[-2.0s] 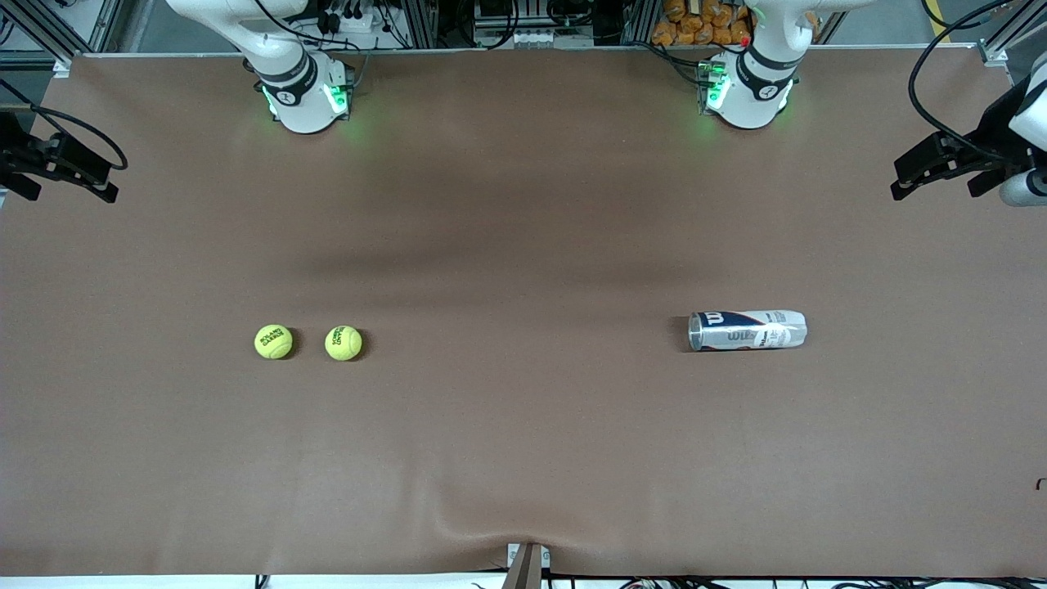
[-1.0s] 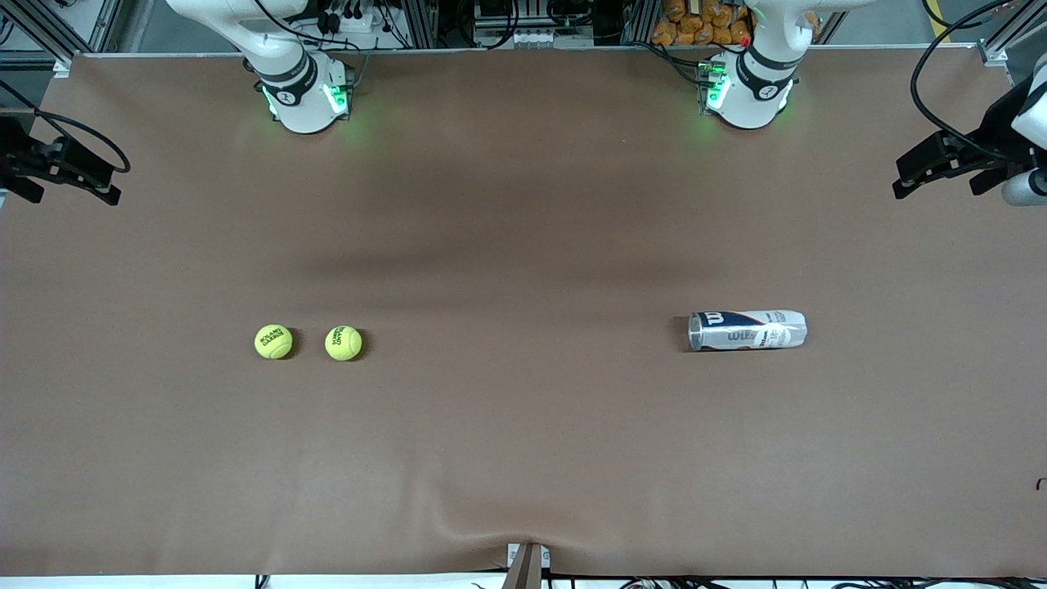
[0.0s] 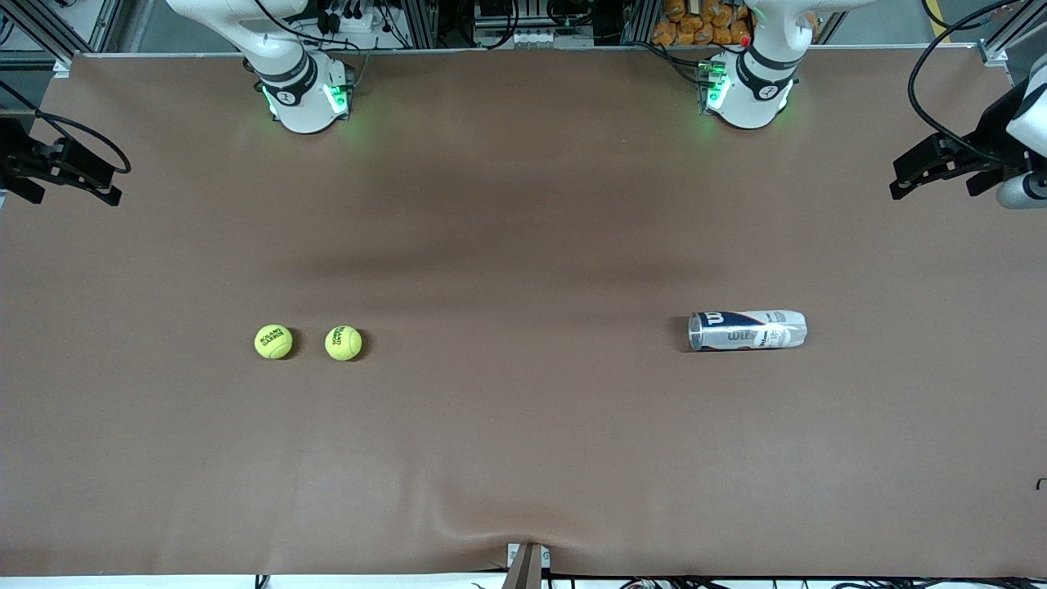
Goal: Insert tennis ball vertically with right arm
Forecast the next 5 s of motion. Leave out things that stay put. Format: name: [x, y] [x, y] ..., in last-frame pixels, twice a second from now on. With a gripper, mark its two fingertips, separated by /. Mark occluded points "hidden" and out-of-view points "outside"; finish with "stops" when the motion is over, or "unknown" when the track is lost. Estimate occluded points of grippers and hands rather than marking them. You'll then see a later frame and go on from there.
robot's left gripper: [895, 194]/[966, 190] [892, 197]/[962, 193] [889, 201]/[958, 197] [880, 208]/[948, 205] [861, 230]/[929, 227] [837, 253]/[902, 254] [824, 264]/[887, 274] [820, 275]/[880, 292] [799, 290]/[852, 314] [790, 293]/[834, 326] [774, 299]/[808, 338]

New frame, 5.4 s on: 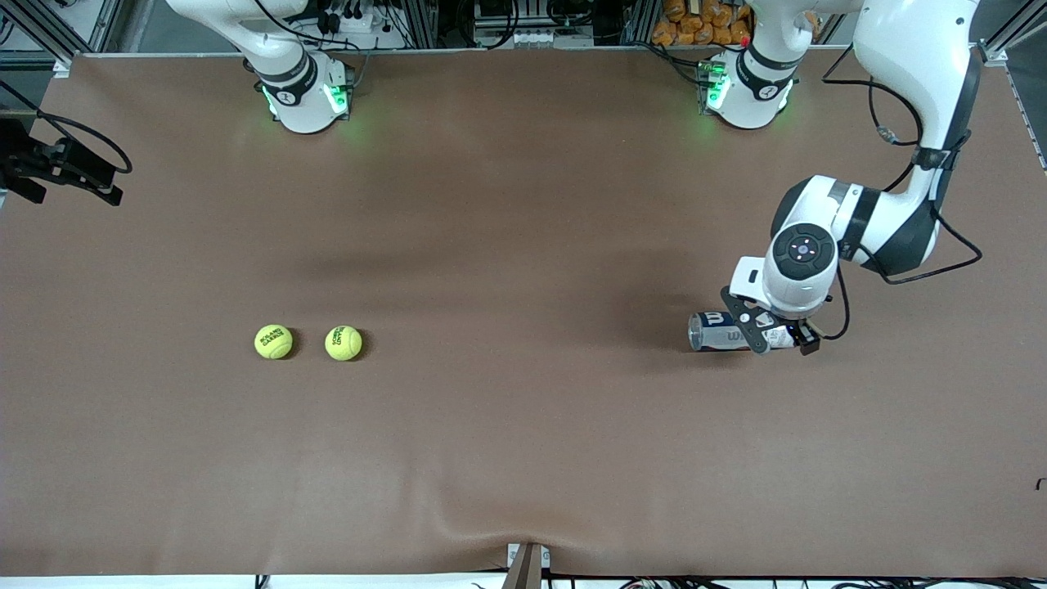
white and blue tennis ball can: [748, 330] [748, 330] [748, 330] [748, 330] [748, 330] [748, 330] [748, 330] [748, 330] [748, 330] [741, 332] [709, 334]
robot's left gripper: [772, 302]/[798, 342] [771, 299]/[788, 341] [769, 300]/[783, 342] [765, 304]/[776, 346] [770, 310]/[780, 352] [771, 312]/[777, 353] [769, 311]/[775, 352] [767, 311]/[773, 351] [769, 318]/[773, 348] [765, 323]/[769, 353] [733, 326]/[737, 356]

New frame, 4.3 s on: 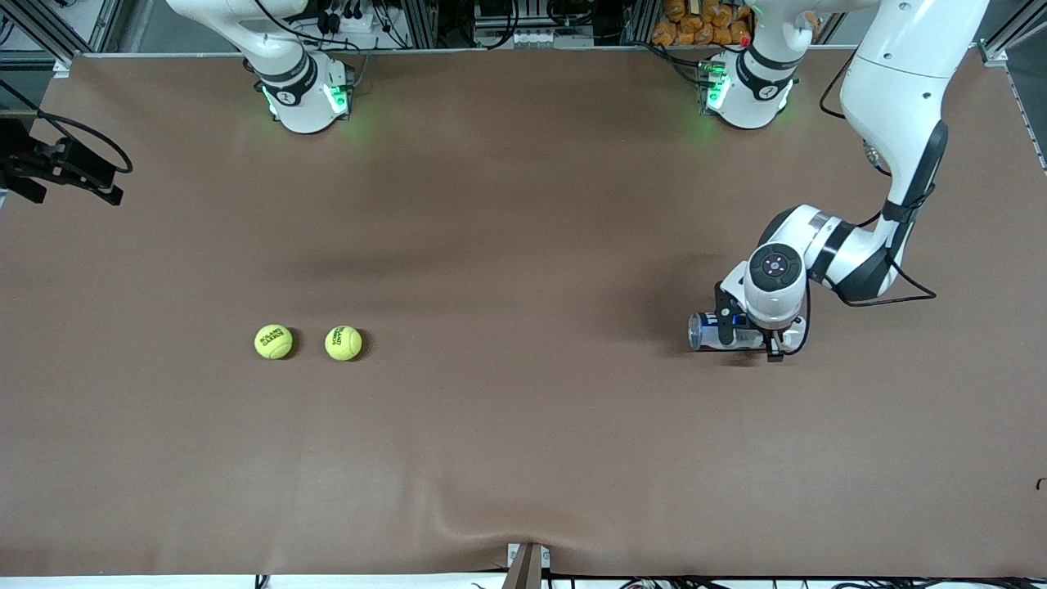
white and blue tennis ball can: [748, 330] [727, 334] [669, 335] [605, 340] [550, 344] [517, 344] [484, 344] [457, 339] [451, 331] [453, 327] [458, 327]
robot's left gripper: [769, 320]/[773, 349] [749, 325]/[753, 356] [687, 326]/[694, 356] [615, 321]/[629, 353] [561, 337]/[582, 367] [513, 339]/[536, 368] [479, 336]/[503, 366] [456, 332]/[479, 360] [443, 329]/[465, 357] stops
robot's right gripper: [46, 197]/[117, 198] [46, 197]/[118, 198] [47, 197]/[118, 198] [47, 197]/[118, 199] [54, 205]/[124, 207] [100, 262]/[163, 263] [152, 328]/[208, 329] [231, 351]/[275, 364] [284, 358]/[324, 374] [303, 345]/[342, 360] [323, 339]/[362, 352]

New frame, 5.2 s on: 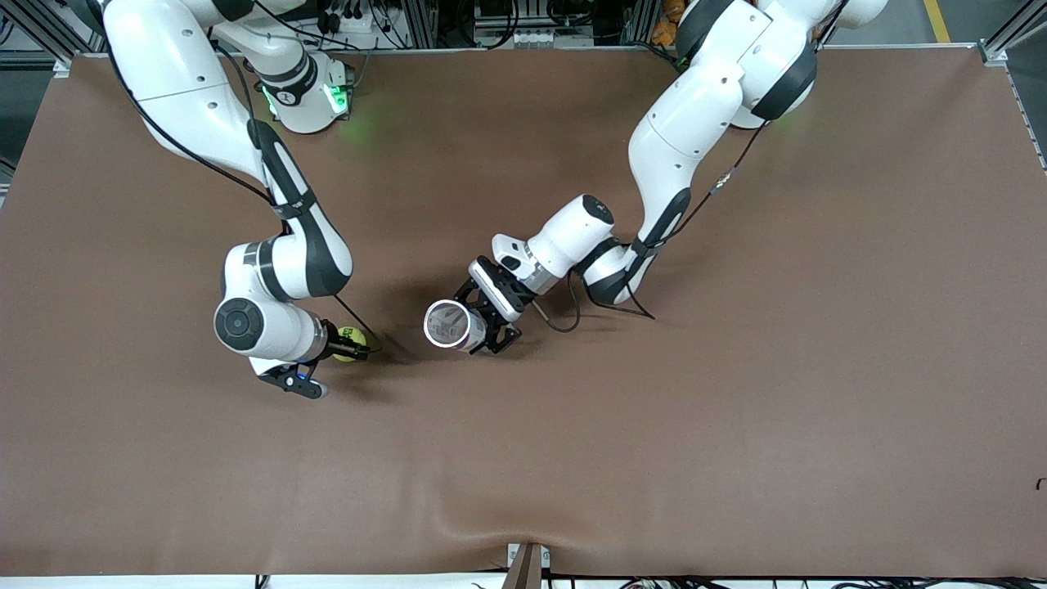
yellow tennis ball: [347, 344] [318, 337] [326, 315] [343, 299] [389, 303] [430, 307] [441, 312] [451, 317] stops
robot's right gripper: [330, 340]/[361, 350] [302, 335]/[332, 346] [286, 308]/[316, 324] [333, 284]/[357, 311] [386, 276]/[408, 305] [414, 296]/[435, 325] [429, 295]/[451, 322] [413, 292]/[444, 331] [311, 288]/[347, 327] [207, 312]/[251, 338] [222, 323]/[261, 346]

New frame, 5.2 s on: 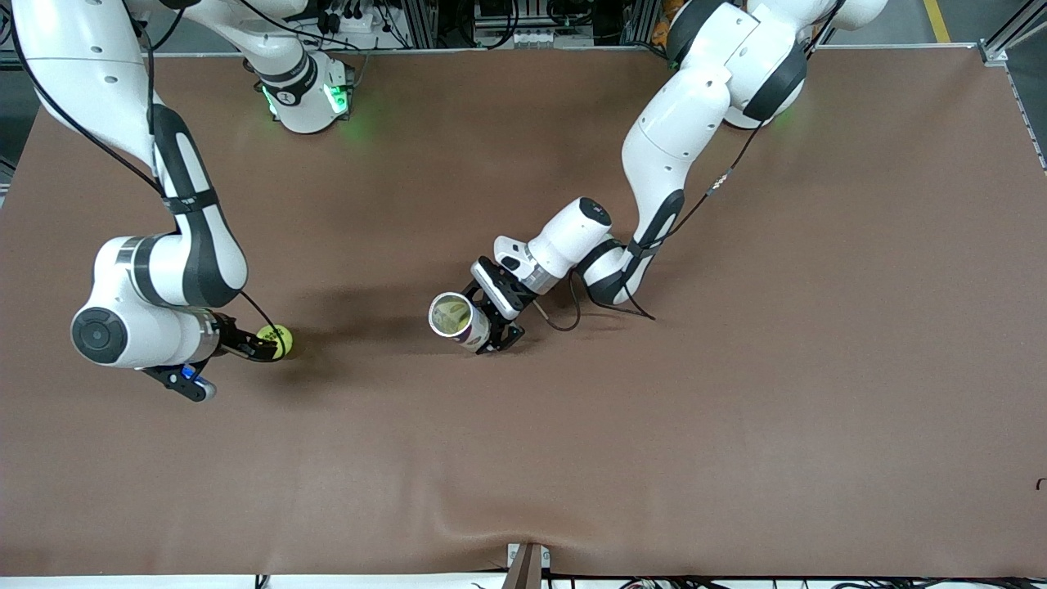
yellow tennis ball: [273, 342] [273, 342] [275, 342] [275, 340] [329, 334] [381, 325] [414, 314] [447, 302] [461, 300] [465, 304] [470, 308]
robot's left gripper: [456, 323]/[476, 352] [456, 323]/[477, 352] [456, 323]/[477, 352] [457, 322]/[478, 352] [458, 322]/[478, 351] [459, 319]/[480, 349] [462, 315]/[485, 348] [462, 319]/[481, 347] [462, 319]/[482, 346] [464, 316]/[486, 347] [499, 308]/[522, 343]
robot's right gripper: [231, 323]/[270, 345] [249, 333]/[285, 353] [260, 336]/[286, 350] [260, 333]/[286, 349] [314, 329]/[337, 351] [376, 315]/[397, 342] [421, 298]/[439, 329] [449, 282]/[467, 312] [442, 278]/[468, 321] [382, 299]/[407, 346] [271, 332]/[306, 371]

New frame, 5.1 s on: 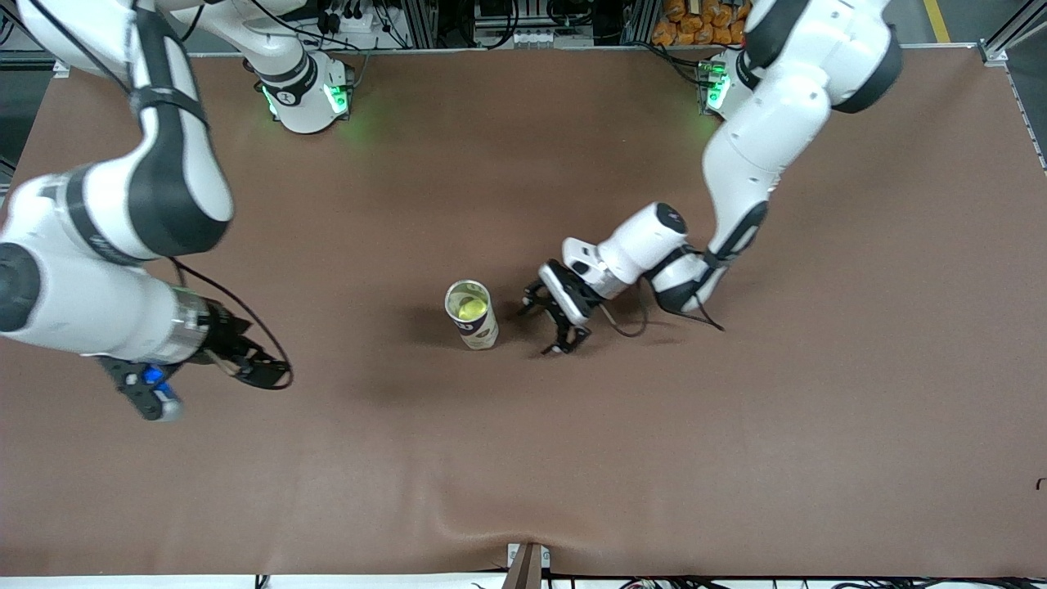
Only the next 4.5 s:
robot's left gripper: [518, 316]/[542, 352] [548, 338]/[576, 373] [564, 360]/[596, 394] [569, 399]/[609, 429] [586, 423]/[631, 446] [606, 418]/[656, 438] [658, 384]/[716, 399] [717, 337]/[780, 347] [781, 282]/[848, 285] [842, 240]/[913, 235]
robot's right gripper: [249, 329]/[286, 368] [136, 288]/[183, 315] [79, 237]/[141, 250] [80, 226]/[144, 231] [57, 203]/[123, 207] [45, 205]/[113, 203] [32, 191]/[103, 188] stops

